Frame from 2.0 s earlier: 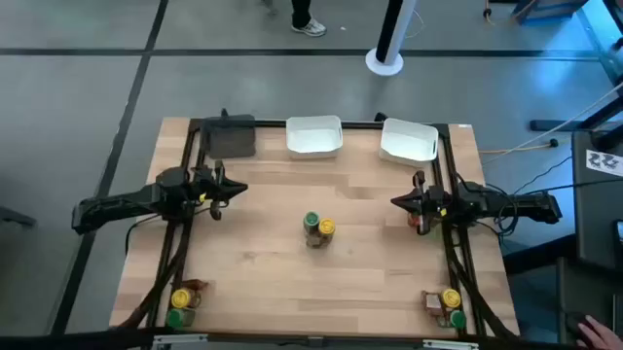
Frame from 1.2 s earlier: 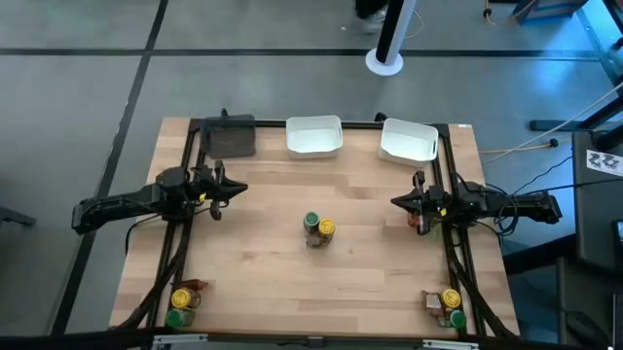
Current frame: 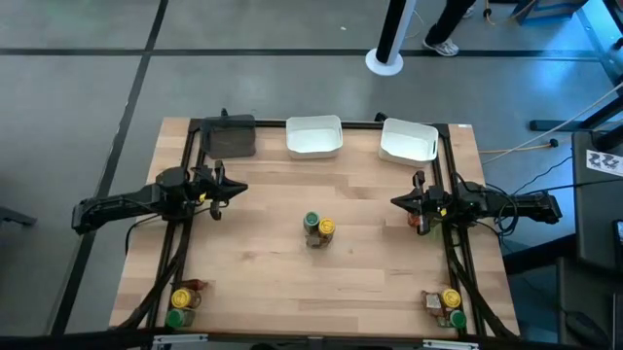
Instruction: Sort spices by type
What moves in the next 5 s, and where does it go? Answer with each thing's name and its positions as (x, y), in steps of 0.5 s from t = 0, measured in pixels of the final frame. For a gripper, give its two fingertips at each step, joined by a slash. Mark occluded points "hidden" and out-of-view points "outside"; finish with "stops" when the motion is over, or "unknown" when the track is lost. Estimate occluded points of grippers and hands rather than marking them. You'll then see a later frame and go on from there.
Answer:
robot's left gripper: (248, 187)/(248, 188) (248, 187)/(248, 188) (239, 176)/(239, 177) (246, 173)/(246, 173) (282, 180)/(282, 180) (307, 193)/(307, 193) (316, 194)/(314, 211) (317, 197)/(315, 216) (316, 204)/(314, 221) (316, 210)/(313, 227) (315, 212)/(314, 228)
robot's right gripper: (391, 202)/(391, 201) (391, 202)/(391, 201) (393, 197)/(393, 196) (398, 189)/(398, 188) (403, 182)/(403, 181) (400, 179)/(400, 178) (392, 179)/(393, 178) stops

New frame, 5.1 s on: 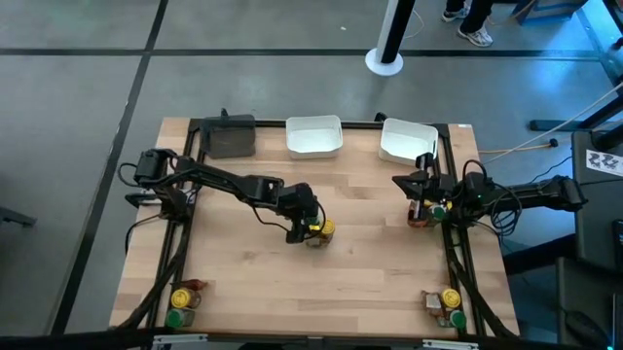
green-lidded spice jar: (311, 224) (312, 223) (310, 195) (307, 167) (303, 148) (300, 140) (297, 133) (295, 130) stops
robot's left gripper: (316, 212)/(314, 229) (317, 213)/(316, 225) (314, 192)/(314, 204) (308, 159)/(312, 171) (302, 124)/(308, 134) (294, 114)/(302, 121) (293, 117)/(302, 124) (292, 120)/(301, 127) (291, 120)/(301, 128) (289, 116)/(300, 125) (289, 118)/(299, 131)

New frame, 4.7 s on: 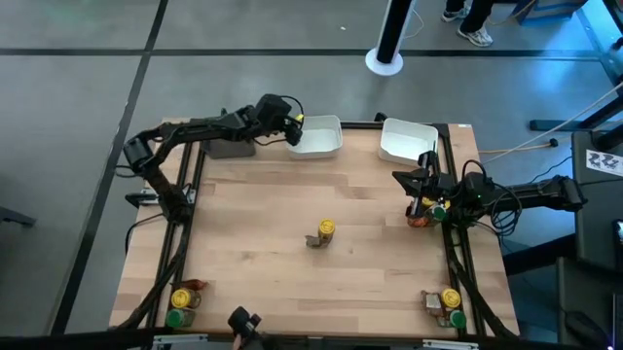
robot's left gripper: (288, 115)/(299, 124) (288, 128)/(296, 143) (288, 166)/(291, 183) (267, 213)/(265, 230) (232, 246)/(234, 260) (206, 266)/(209, 281) (192, 268)/(195, 284) (194, 269)/(197, 286) (194, 271)/(195, 288) (194, 273)/(194, 285) (193, 279)/(193, 280)

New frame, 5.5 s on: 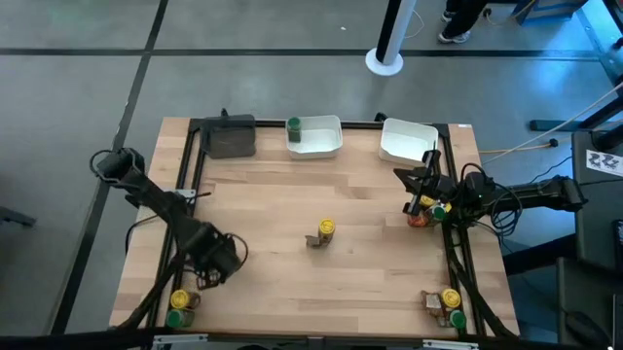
red spice bottle: (209, 275) (242, 223) (251, 174) (239, 142) (232, 132) (241, 137) (248, 140) stops
robot's left gripper: (205, 262)/(205, 262) (233, 222)/(234, 223) (246, 173)/(246, 174) (236, 140)/(236, 140) (229, 127)/(230, 127) (243, 135)/(244, 135) (248, 140)/(249, 140) (247, 138)/(252, 140) (242, 130)/(249, 133) (247, 125)/(254, 130) (264, 156)/(270, 164)

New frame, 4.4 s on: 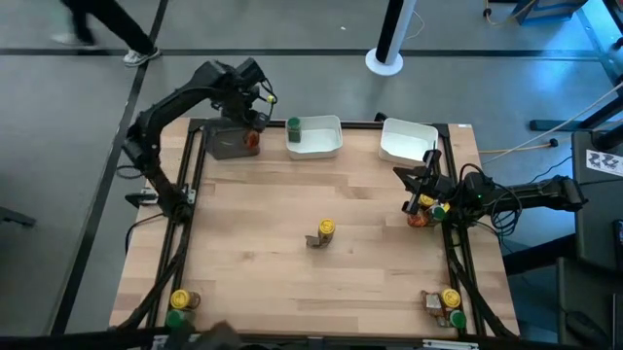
robot's left gripper: (245, 123)/(252, 127) (259, 150)/(265, 158) (294, 180)/(296, 191) (309, 200)/(309, 210) (318, 221)/(317, 231) (318, 227)/(317, 238) (317, 228)/(316, 238) (316, 232)/(316, 242) (316, 234)/(316, 243) (316, 236)/(316, 239) (315, 236)/(315, 236)

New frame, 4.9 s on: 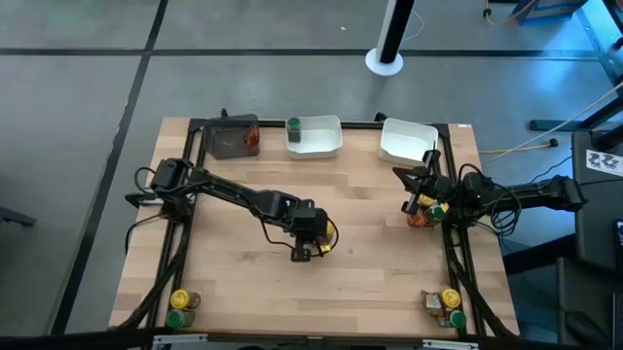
small brown spice bottle: (316, 241) (301, 214) (286, 188) (272, 164) (259, 141) (246, 119) hidden hidden hidden hidden hidden
robot's left gripper: (316, 237)/(316, 238) (307, 226)/(307, 226) (287, 190)/(287, 190) (263, 141)/(263, 141) (243, 115)/(243, 115) (233, 108)/(233, 108) (240, 123)/(240, 123) (243, 132)/(243, 132) (243, 141)/(243, 141) (243, 142)/(244, 143) (240, 126)/(246, 129)

